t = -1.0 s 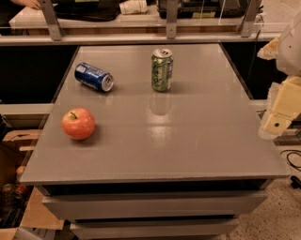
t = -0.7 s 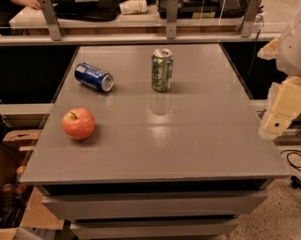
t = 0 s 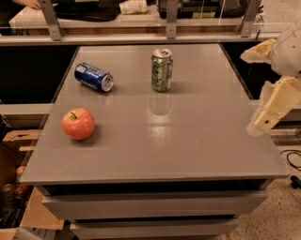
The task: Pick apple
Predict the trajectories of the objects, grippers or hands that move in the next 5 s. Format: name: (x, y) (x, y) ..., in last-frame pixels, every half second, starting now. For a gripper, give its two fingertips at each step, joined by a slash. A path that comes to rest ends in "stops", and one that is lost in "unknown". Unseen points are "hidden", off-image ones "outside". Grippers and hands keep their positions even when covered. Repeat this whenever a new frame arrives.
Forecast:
robot gripper: (251, 131)/(242, 57) (230, 128)/(222, 52) (208, 125)/(201, 46) (202, 127)/(197, 49) (172, 136)/(172, 62) (140, 146)/(144, 76) (114, 152)/(122, 87) (101, 154)/(111, 92) (91, 154)/(102, 95) (81, 153)/(94, 94) (71, 149)/(84, 96)

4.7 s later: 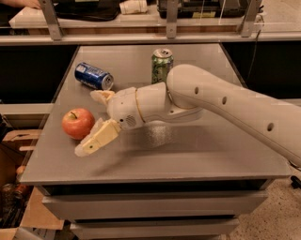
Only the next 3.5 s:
red apple: (79, 124) (79, 124) (78, 124) (77, 124) (76, 124) (76, 124) (76, 124) (79, 111)
robot gripper: (78, 152)/(92, 94) (67, 148)/(80, 97) (63, 143)/(74, 101) (61, 138)/(70, 106) (60, 134)/(66, 110) (60, 134)/(66, 110) (60, 134)/(66, 110) (63, 121)/(69, 97)

